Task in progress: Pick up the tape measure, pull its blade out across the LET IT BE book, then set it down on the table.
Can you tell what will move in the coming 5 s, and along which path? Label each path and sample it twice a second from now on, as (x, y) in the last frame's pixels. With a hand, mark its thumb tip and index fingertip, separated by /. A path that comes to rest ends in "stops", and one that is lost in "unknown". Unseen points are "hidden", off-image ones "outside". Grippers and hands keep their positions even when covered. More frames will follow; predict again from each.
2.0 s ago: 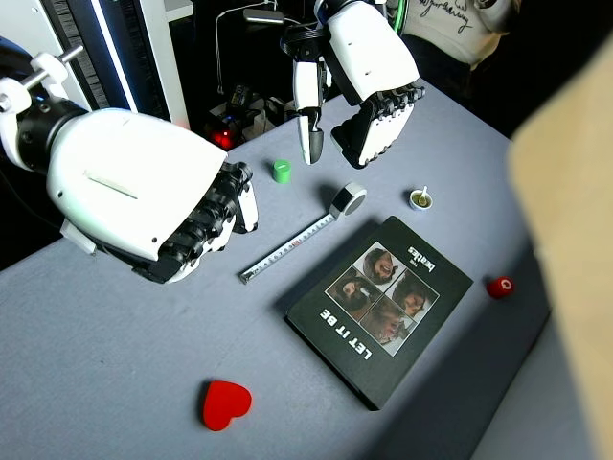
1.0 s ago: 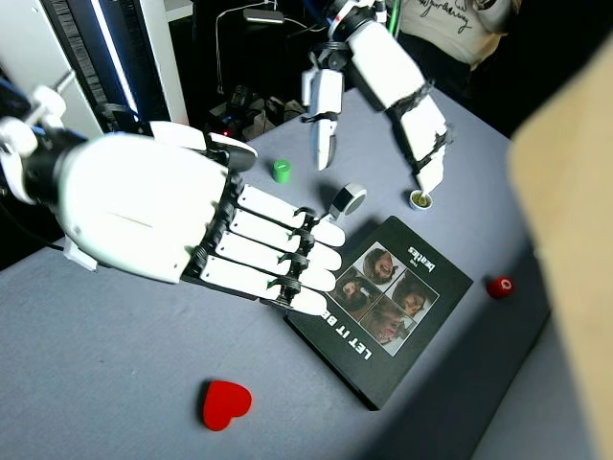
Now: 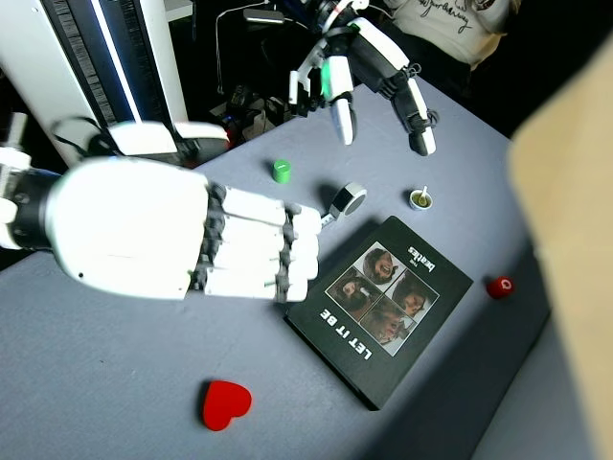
left robot hand: (227, 143)/(320, 222) (242, 158)/(329, 235) (256, 169)/(336, 243) (255, 170)/(334, 245) (256, 167)/(336, 241) (256, 167)/(336, 240) (258, 164)/(339, 237) (259, 158)/(341, 231) (260, 156)/(341, 229) stops
right robot hand: (348, 143)/(421, 153) (351, 148)/(436, 162) (396, 143)/(492, 152) (369, 150)/(453, 178) (340, 146)/(407, 184) (308, 162)/(356, 205) (325, 175)/(373, 211) (336, 180)/(383, 212) (336, 182)/(381, 215) (334, 184)/(376, 217) (333, 185)/(373, 218)

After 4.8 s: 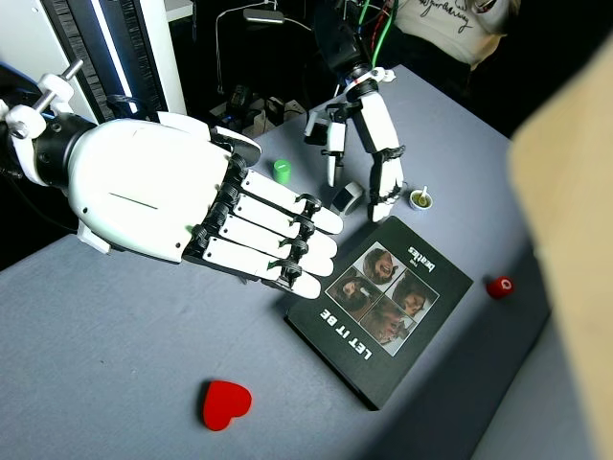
silver tape measure: (348, 200) (348, 200) (348, 199) (350, 196) (354, 190) (369, 186) (393, 194) (416, 200) (437, 196) (446, 195) (449, 195)
left robot hand: (260, 154)/(342, 226) (260, 154)/(342, 226) (260, 154)/(343, 226) (261, 156)/(343, 226) (264, 159)/(344, 225) (284, 155)/(368, 217) (335, 211)/(389, 238) (378, 258)/(407, 259) (385, 272)/(410, 278) (384, 279)/(410, 291) (385, 280)/(415, 292)
right robot hand: (332, 185)/(374, 218) (333, 186)/(373, 218) (333, 187)/(373, 218) (336, 185)/(371, 213) (341, 182)/(369, 205) (358, 178)/(380, 199) (381, 186)/(404, 209) (402, 192)/(426, 216) (424, 189)/(450, 211) (431, 188)/(459, 210) (435, 188)/(463, 209)

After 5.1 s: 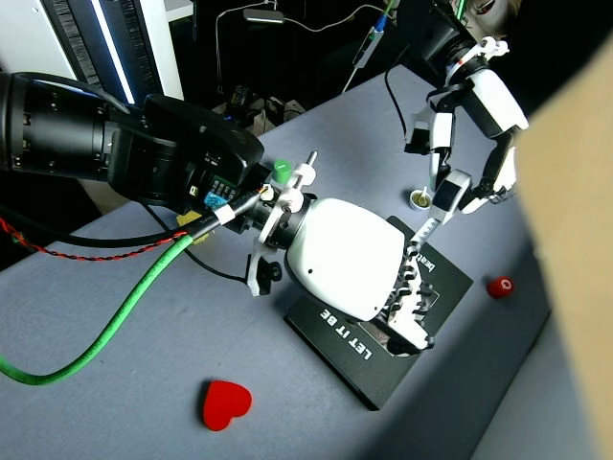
left robot hand: (386, 280)/(417, 292) (388, 280)/(420, 292) (390, 280)/(424, 291) (391, 280)/(423, 291) (391, 280)/(422, 291) (388, 283)/(417, 293) (381, 288)/(409, 299) (374, 293)/(400, 306) (363, 306)/(388, 319) (348, 324)/(374, 338) (331, 343)/(357, 361)

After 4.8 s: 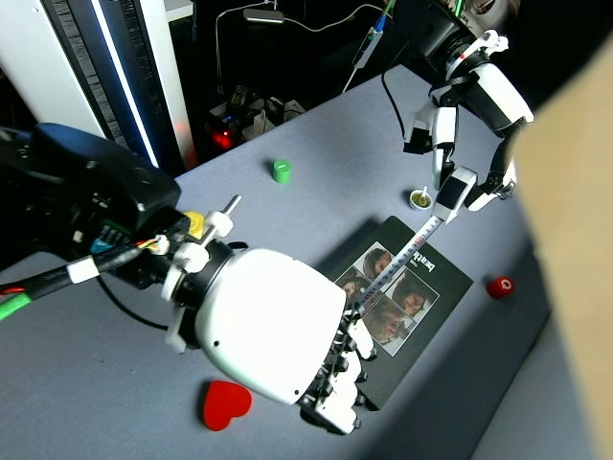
left robot hand: (335, 338)/(362, 356) (324, 351)/(350, 369) (312, 364)/(337, 383) (301, 377)/(328, 397) (293, 385)/(321, 407) (290, 388)/(318, 410) (292, 385)/(319, 406) (295, 380)/(322, 400) (297, 377)/(323, 395) stops

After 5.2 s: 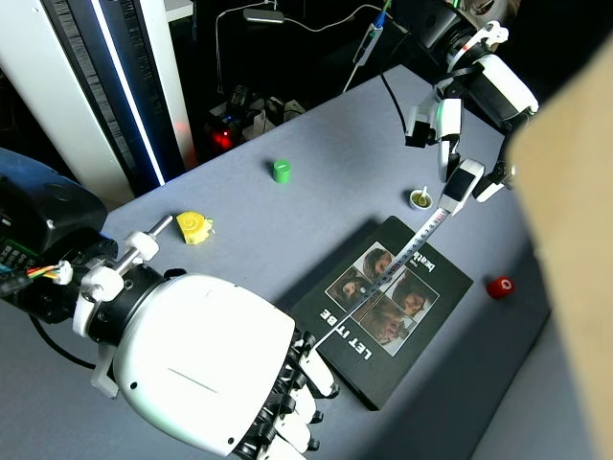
silver tape measure: (462, 185) (467, 183) (457, 189) (460, 197) (461, 202) (463, 204) (466, 206) (466, 205) (457, 195) (448, 186) (429, 175)
left robot hand: (297, 374)/(324, 391) (292, 315)/(389, 403) (291, 250)/(396, 328) (279, 195)/(384, 264) (275, 169)/(379, 230) (274, 166)/(378, 224) stops
right robot hand: (445, 179)/(478, 199) (451, 177)/(485, 196) (442, 180)/(471, 202) (446, 187)/(473, 209) (447, 192)/(473, 214) (450, 194)/(475, 216) (453, 197)/(476, 218) (453, 196)/(476, 218) (444, 186)/(468, 209) (435, 176)/(459, 200) (417, 164)/(440, 189)

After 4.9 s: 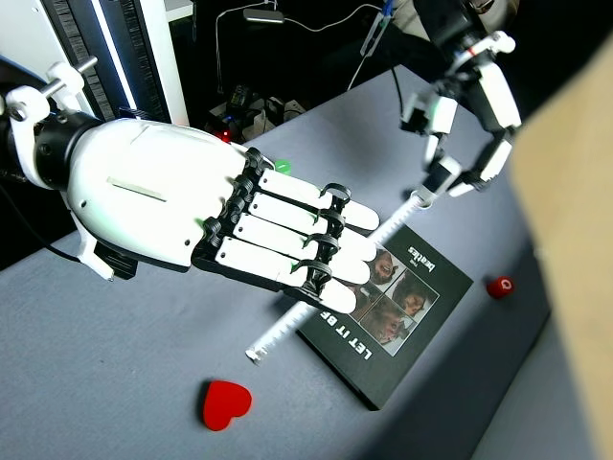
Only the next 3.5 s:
silver tape measure: (441, 178) (383, 160) (379, 175) (380, 185) (384, 188) (395, 200) (402, 209) (402, 209)
miniature cup with spoon: (420, 200) (420, 200) (420, 200) (420, 200) (424, 203) (433, 211) (438, 217) (438, 217)
left robot hand: (274, 168)/(378, 222) (274, 168)/(378, 223) (273, 169)/(377, 223) (273, 169)/(376, 222) (273, 169)/(377, 221) (273, 169)/(377, 221) (271, 180)/(359, 227) (266, 207)/(314, 240)
right robot hand: (428, 168)/(452, 193) (374, 149)/(394, 174) (370, 166)/(388, 190) (371, 177)/(389, 198) (375, 181)/(394, 200) (385, 178)/(432, 206) (391, 179)/(456, 214) (391, 189)/(445, 223)

